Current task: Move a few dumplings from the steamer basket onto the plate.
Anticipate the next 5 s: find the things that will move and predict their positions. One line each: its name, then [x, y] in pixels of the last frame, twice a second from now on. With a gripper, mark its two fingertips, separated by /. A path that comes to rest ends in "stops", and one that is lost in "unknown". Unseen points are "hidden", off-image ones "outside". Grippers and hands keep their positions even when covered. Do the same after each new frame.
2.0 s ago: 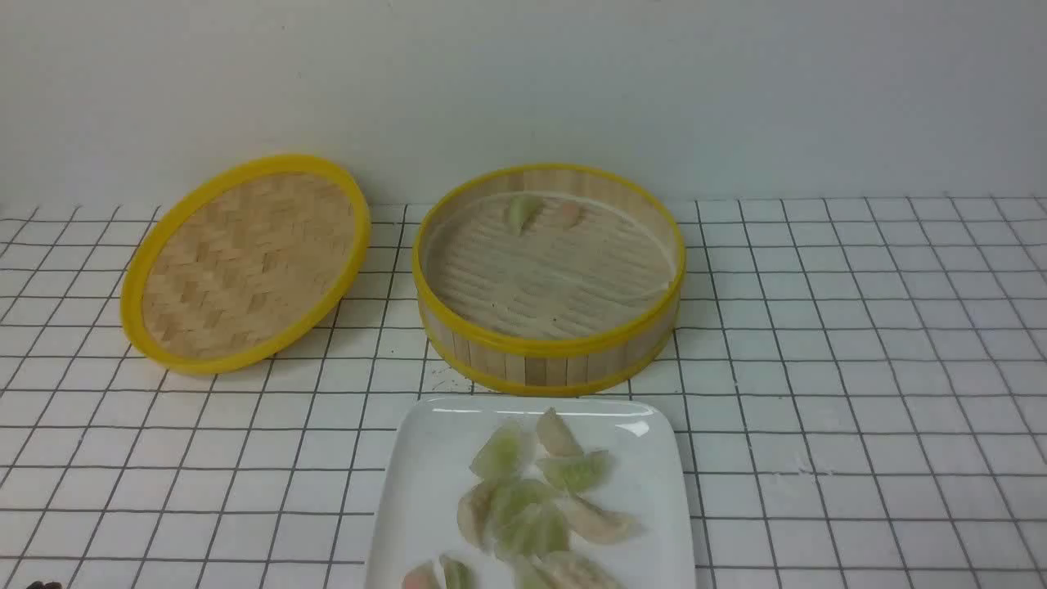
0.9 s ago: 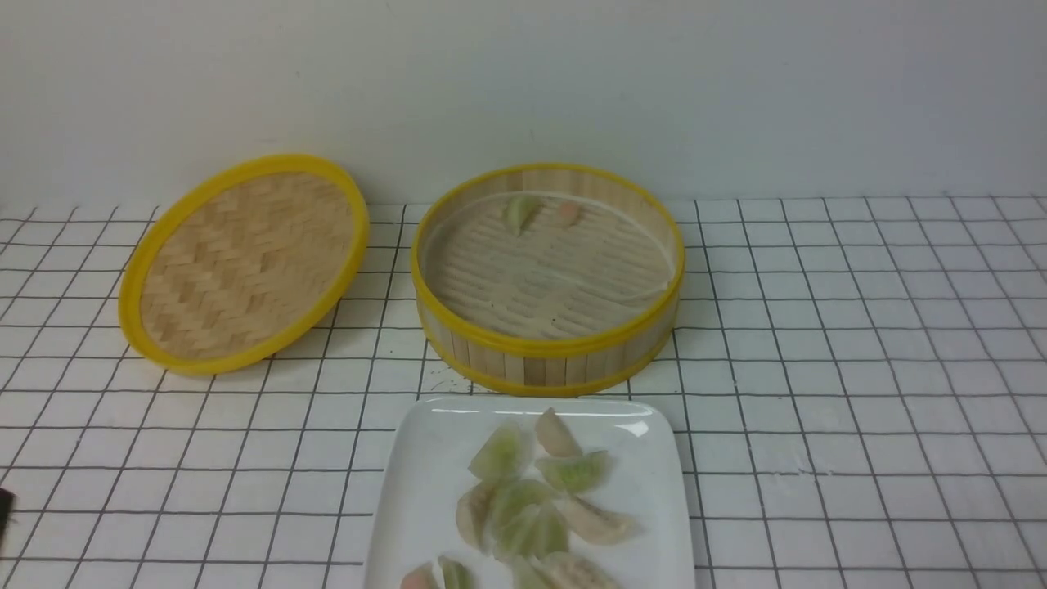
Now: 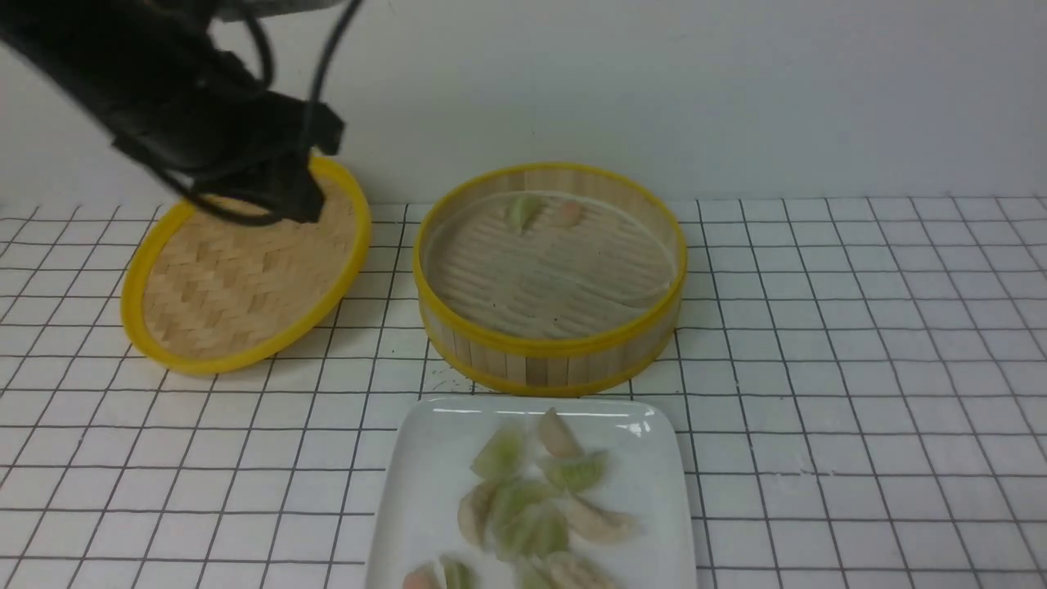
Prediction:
green dumpling: [522, 213] [522, 213] hidden hidden hidden [492, 47] hidden [427, 507] stops
robot's left gripper: [317, 209]/[317, 209] [488, 112]/[488, 112] [511, 225]/[524, 231] [516, 205]/[548, 217] [491, 193]/[515, 201] [483, 32]/[515, 39] [357, 387]/[391, 398] [437, 486]/[466, 502] [436, 462]/[486, 489] [294, 353]/[294, 353] outside
robot's right gripper: outside outside outside outside outside outside outside outside outside [949, 192]/[950, 192] [636, 116]/[639, 116]

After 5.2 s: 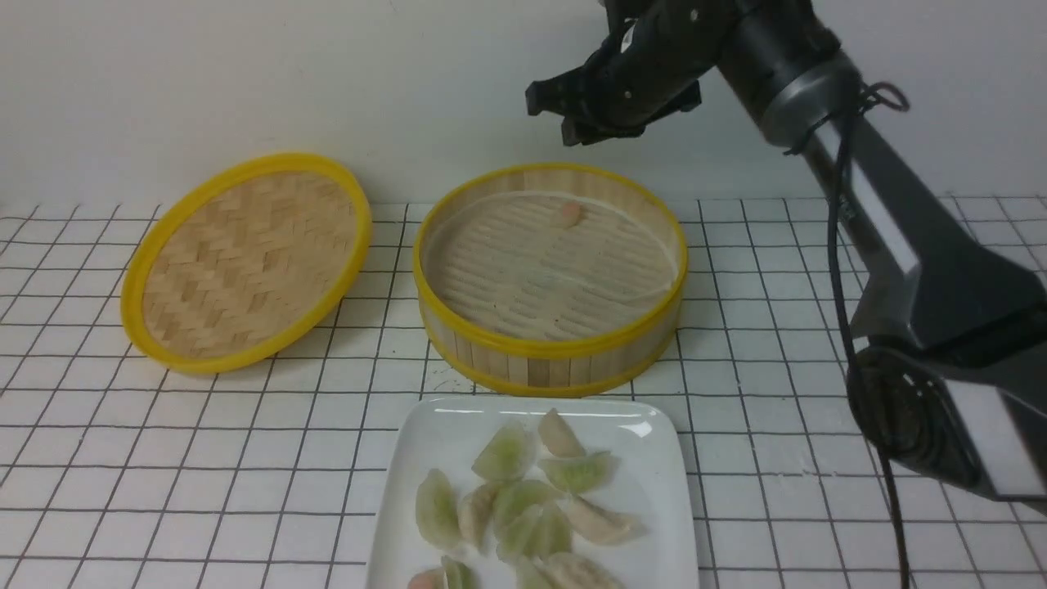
pink dumpling: [563, 214] hidden hidden hidden hidden hidden hidden [563, 214] [563, 214] [590, 213] [611, 212]
bamboo steamer basket with yellow rim: [550, 278] [550, 278] [550, 278] [550, 278] [550, 278] [550, 278] [550, 278] [550, 278] [550, 278] [582, 278] [604, 278]
robot's right gripper: [573, 141]/[587, 140] [567, 205]/[606, 196] [565, 226]/[598, 207] [559, 214]/[585, 188] [559, 235]/[583, 209] [556, 232]/[572, 213] [577, 223]/[578, 222] [570, 190]/[570, 190] [606, 222]/[606, 222] [684, 249]/[685, 248] [672, 188]/[673, 188]

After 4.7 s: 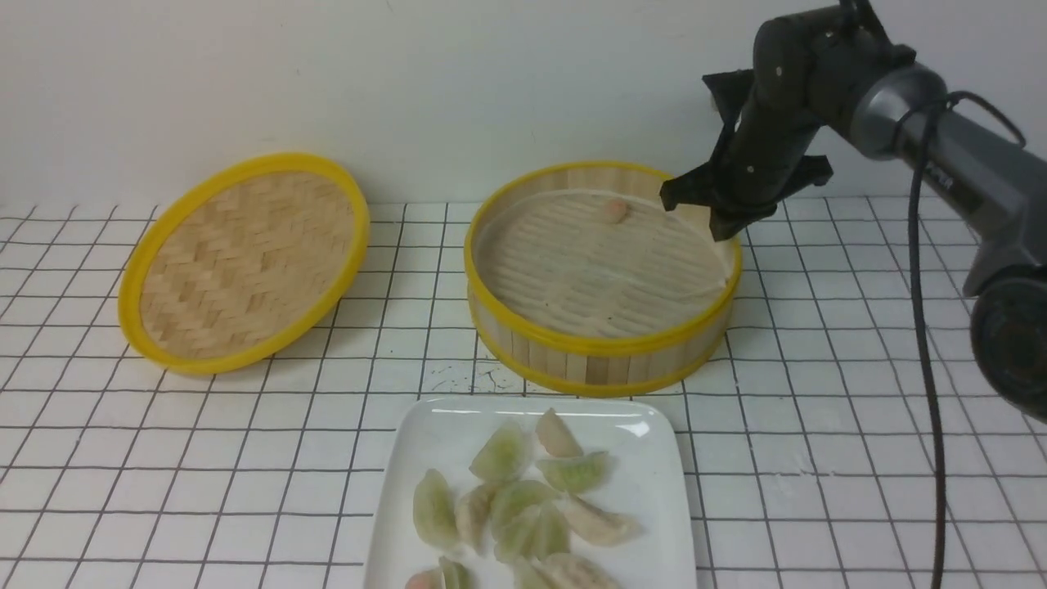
pink dumpling: [609, 213] [612, 212] hidden hidden hidden [631, 207] [651, 461] [623, 488] stops
robot's right gripper: [722, 236]/[722, 235] [644, 193]/[651, 191] [604, 205]/[639, 194] [600, 222]/[632, 211] [612, 223]/[639, 215] [606, 171]/[638, 164] [641, 497]/[674, 475] [605, 481]/[660, 450] [761, 314]/[781, 303] outside outside

